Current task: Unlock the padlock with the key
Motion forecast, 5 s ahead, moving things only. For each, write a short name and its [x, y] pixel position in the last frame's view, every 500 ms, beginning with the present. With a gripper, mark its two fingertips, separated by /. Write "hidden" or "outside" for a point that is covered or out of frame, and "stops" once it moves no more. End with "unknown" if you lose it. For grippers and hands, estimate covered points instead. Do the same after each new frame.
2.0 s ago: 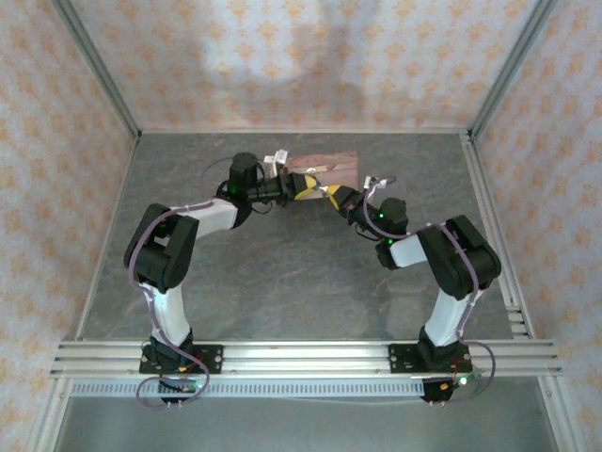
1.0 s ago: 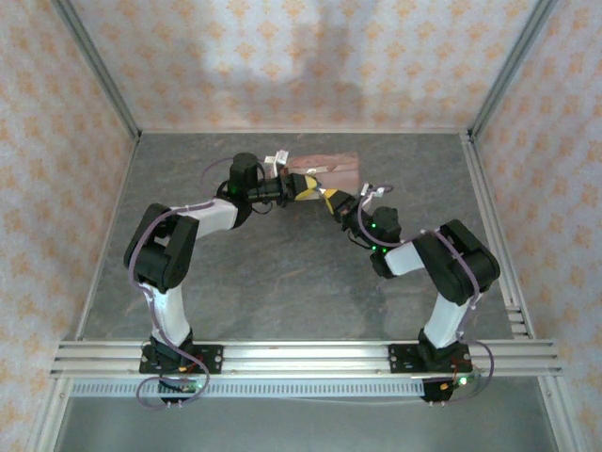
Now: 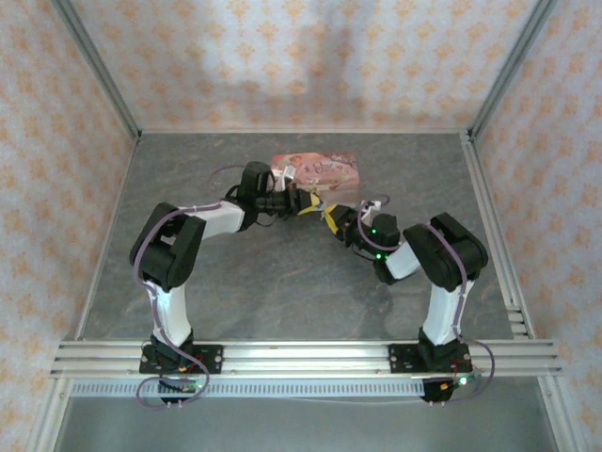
small padlock: [320, 203] [317, 213] [316, 219] [315, 219] [315, 220] hidden hidden hidden hidden hidden [315, 225]
small silver key: [324, 210] [321, 219] [320, 225] [318, 225] hidden hidden hidden hidden hidden hidden hidden
robot's left gripper: [317, 203]/[317, 203] [313, 216]/[313, 216] [313, 221]/[314, 221] [313, 221]/[314, 221] [314, 223]/[315, 223] [315, 223]/[315, 222] [314, 224]/[314, 224] [315, 224]/[316, 223] [314, 226]/[315, 225] [311, 230]/[317, 227] [307, 234]/[314, 231]
robot's right gripper: [327, 209]/[327, 215] [334, 232]/[335, 237] [327, 223]/[333, 226] [321, 236]/[333, 234] [319, 235]/[330, 231] [317, 230]/[323, 228] [317, 232]/[321, 230] [315, 231]/[320, 229] [316, 234]/[317, 233] [310, 236]/[318, 232] [321, 232]/[330, 228]

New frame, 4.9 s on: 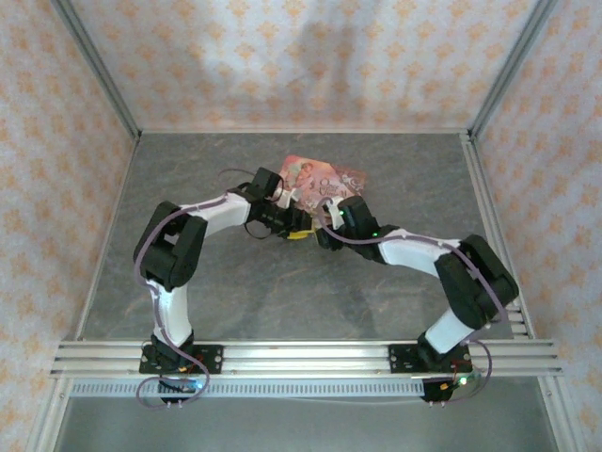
pink illustrated box: [320, 192] [319, 191] [319, 188] [318, 183] [318, 179] [320, 177] [322, 175] [320, 178] stops
small padlock: [315, 225] [315, 224] [315, 223] hidden hidden hidden [331, 209] [326, 210] [321, 210] stops
robot's left gripper: [307, 234]/[314, 230] [298, 232]/[305, 229] [303, 229]/[313, 227] [304, 219]/[317, 217] [315, 214]/[323, 214] [322, 213]/[329, 213] [329, 210]/[331, 209] [322, 214]/[324, 213] [320, 213]/[321, 212] stops
robot's right gripper: [319, 234]/[329, 231] [321, 235]/[330, 231] [326, 218]/[329, 217] [327, 213]/[330, 213] [326, 211]/[329, 211] [331, 212]/[334, 212] [337, 230]/[342, 229] [335, 229]/[342, 229] [323, 229]/[331, 226] [321, 215]/[329, 213] [318, 219]/[326, 216]

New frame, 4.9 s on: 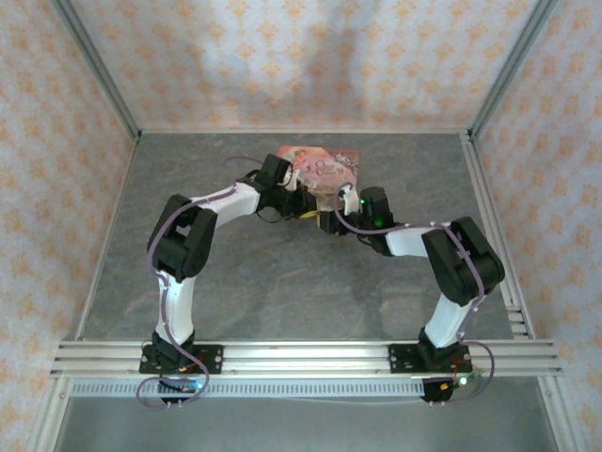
robot's right gripper: [318, 218]/[327, 216] [316, 222]/[325, 218] [315, 219]/[324, 216] [315, 217]/[324, 213] [315, 215]/[322, 212] [315, 217]/[321, 215] stops

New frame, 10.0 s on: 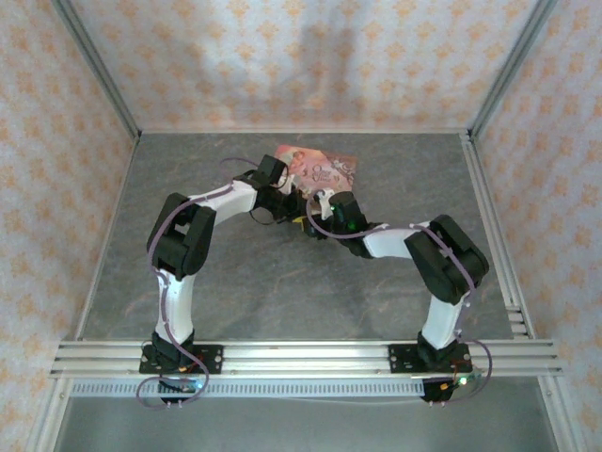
pink illustrated box: [312, 180] [310, 180] [308, 181] [306, 182] [304, 182] [303, 182] [303, 182] [303, 181] [303, 180] [302, 183] [296, 186]
small padlock: hidden hidden hidden [304, 216] [303, 213] [295, 210] [285, 205] hidden hidden hidden hidden
robot's left gripper: [309, 217]/[311, 216] [308, 216]/[309, 215] [306, 216]/[309, 215] [301, 219]/[303, 218] [298, 216]/[304, 214] [287, 214]/[294, 212] [253, 219]/[262, 215] stops
robot's right gripper: [304, 222]/[313, 219] [307, 220]/[309, 219] [307, 220]/[307, 220] [302, 223]/[302, 223] [300, 223]/[307, 222] [305, 230]/[315, 226] [278, 224]/[292, 218] [280, 214]/[295, 211] [293, 218]/[293, 218] [302, 223]/[303, 223] [292, 219]/[292, 219]

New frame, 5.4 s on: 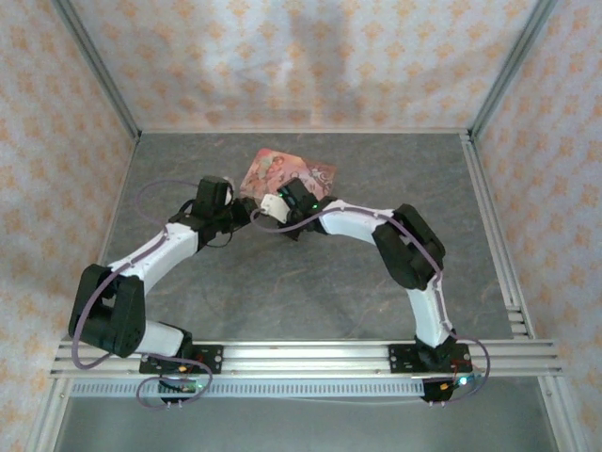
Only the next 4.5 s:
pink illustrated box: [287, 186] [285, 192] [285, 196] [292, 199] [293, 207] [293, 206] [298, 207] [296, 204] [298, 203] [301, 202]
robot's left gripper: [248, 215]/[257, 210] [228, 213]/[239, 206] [225, 206]/[235, 199] [228, 204]/[237, 197] [232, 212]/[241, 205] [233, 213]/[242, 206] [238, 216]/[247, 209] [236, 212]/[245, 204] [237, 209]/[246, 201] [239, 204]/[248, 196]
robot's right gripper: [282, 222]/[282, 222] [286, 232]/[286, 232] [287, 233]/[287, 233] [284, 233]/[284, 233] [292, 244]/[293, 244] [298, 243]/[298, 243] [301, 246]/[301, 246] [298, 242]/[298, 242] stops

